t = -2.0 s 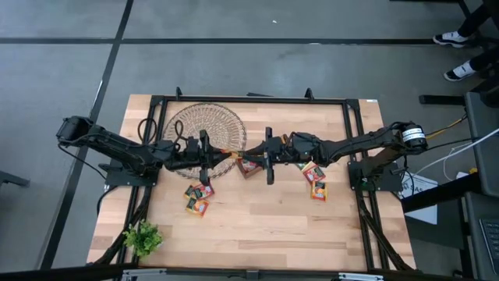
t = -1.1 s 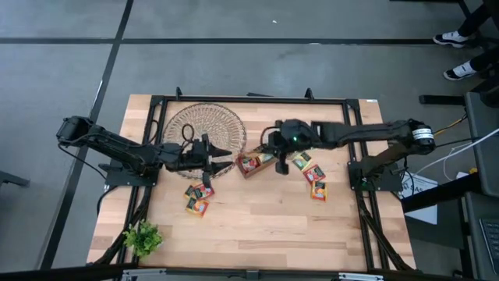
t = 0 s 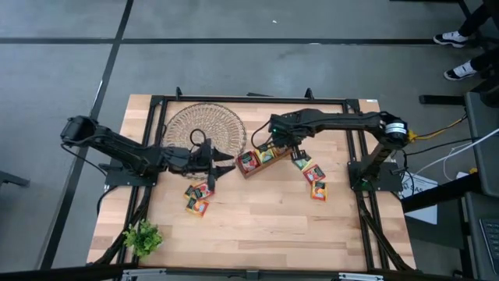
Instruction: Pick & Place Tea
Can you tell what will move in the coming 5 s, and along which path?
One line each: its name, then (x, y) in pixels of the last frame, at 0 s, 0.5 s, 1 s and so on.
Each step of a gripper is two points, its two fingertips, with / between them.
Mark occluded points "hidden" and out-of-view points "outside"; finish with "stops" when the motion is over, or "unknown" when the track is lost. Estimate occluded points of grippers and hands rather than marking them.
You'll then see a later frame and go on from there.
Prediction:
yellow-green tea bag: (302, 160) (302, 160) (302, 160) (302, 160) (302, 160) hidden hidden hidden hidden hidden (266, 196)
robot's left gripper: (235, 158)/(236, 167) (235, 159)/(237, 168) (235, 159)/(237, 168) (235, 159)/(237, 168) (235, 166)/(235, 175) (234, 166)/(235, 175) (234, 166)/(235, 175) (234, 166)/(235, 175) (234, 168)/(234, 177) (234, 172)/(234, 181) (242, 179)/(242, 188)
robot's right gripper: (289, 141)/(289, 141) (287, 142)/(287, 141) (285, 143)/(284, 142) (284, 146)/(284, 138) (287, 156)/(288, 148) (299, 158)/(299, 158) (302, 156)/(302, 156) (300, 165)/(300, 165) (278, 190)/(278, 190) (258, 194)/(258, 194) (275, 195)/(275, 195)

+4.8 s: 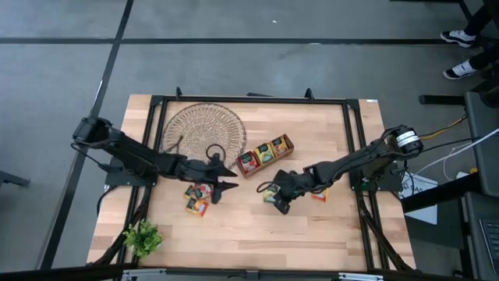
yellow-green tea bag: (271, 194) (259, 197) (247, 200) (242, 201) (244, 202) (246, 202) (246, 202) (247, 202) (247, 201) hidden hidden
robot's left gripper: (238, 176)/(238, 185) (241, 183)/(242, 192) (238, 188)/(238, 197) (237, 197)/(237, 198) (237, 204)/(237, 204) (238, 206)/(238, 206) (238, 205)/(238, 205) (240, 203)/(240, 203) (240, 202)/(240, 203) (239, 203)/(239, 208) (244, 198)/(244, 204)
robot's right gripper: (274, 197)/(274, 197) (274, 198)/(274, 198) (253, 202)/(253, 202) (252, 200)/(253, 199) (251, 197)/(253, 189) (253, 200)/(256, 193) (249, 202)/(252, 195) (247, 199)/(249, 195) (250, 197)/(250, 197) (259, 191)/(259, 191) (269, 166)/(269, 166)

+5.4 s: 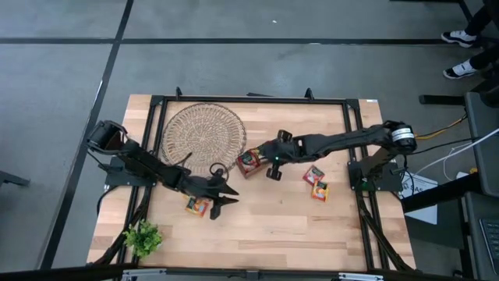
red tea bag: (314, 176) (314, 176) (314, 176) (314, 176) (314, 176) (314, 176) hidden (294, 181) (289, 183) (288, 183) (278, 190)
robot's left gripper: (239, 195)/(239, 201) (239, 195)/(239, 200) (240, 193)/(240, 199) (240, 193)/(240, 199) (240, 192)/(240, 197) (240, 190)/(241, 196) (241, 185)/(242, 190) stops
robot's right gripper: (268, 155)/(268, 155) (271, 154)/(271, 154) (268, 152)/(268, 151) (270, 149)/(271, 145) (271, 148)/(273, 142) (290, 174)/(291, 169) (313, 176)/(313, 176) (302, 181)/(302, 181) (278, 189)/(278, 189) (288, 180)/(289, 179) (280, 192)/(281, 192)

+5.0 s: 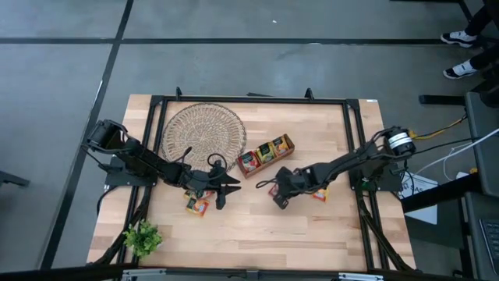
red tea bag: (278, 190) (252, 196) stops
robot's left gripper: (241, 183)/(242, 188) (241, 186)/(241, 191) (241, 198)/(241, 198) (242, 204)/(242, 204) (240, 204)/(240, 205) (243, 199)/(243, 199) stops
robot's right gripper: (280, 192)/(281, 192) (253, 196)/(253, 195) (255, 191)/(255, 191) (261, 185)/(261, 185) (265, 193)/(266, 188) (266, 195)/(269, 189) (264, 195)/(266, 189) (258, 197)/(260, 192) (256, 200)/(258, 194) (252, 191)/(254, 186) (253, 192)/(254, 190)

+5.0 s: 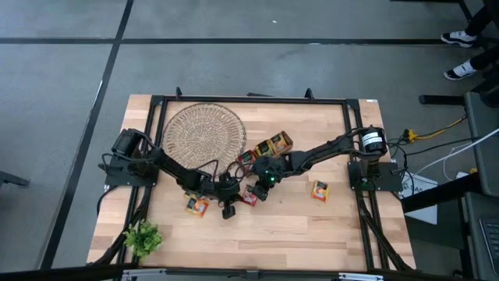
red tea bag: (250, 195) (250, 195) (249, 180) (248, 166) (248, 157) stops
robot's left gripper: (241, 199)/(241, 199) (241, 200)/(241, 200) (238, 200)/(238, 200) (240, 190)/(240, 190) (242, 182)/(242, 182) (243, 179)/(243, 179) (244, 178)/(244, 179) stops
robot's right gripper: (253, 192)/(254, 190) (254, 191)/(254, 191) (256, 183)/(256, 183) (256, 157)/(256, 157) (253, 161)/(253, 161) (253, 165)/(253, 164) (252, 161)/(252, 159) (258, 161)/(258, 155) (292, 187)/(294, 182) (317, 193)/(317, 192) (322, 196)/(322, 196)

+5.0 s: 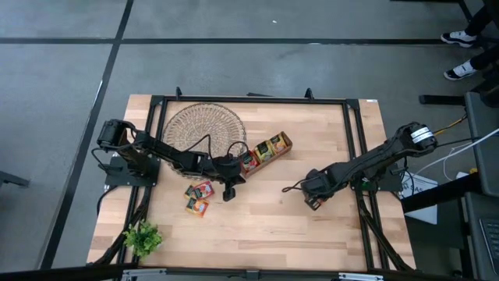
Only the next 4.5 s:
orange tea bag: (319, 193) (280, 193) (260, 183) (260, 184) (258, 190) (248, 210) stops
robot's left gripper: (246, 182)/(246, 182) (249, 180)/(249, 180) (253, 179)/(253, 179) (251, 185)/(251, 185) (248, 189)/(248, 189) (245, 199)/(245, 199) (238, 218)/(238, 218) (241, 217)/(241, 217) stops
robot's right gripper: (322, 196)/(322, 196) (284, 193)/(284, 193) (259, 182)/(260, 182) (265, 180)/(265, 180) (260, 189)/(260, 189) (245, 214)/(245, 213) (249, 201)/(250, 201) (255, 200)/(256, 200) (255, 197)/(255, 196) (254, 201)/(256, 195)

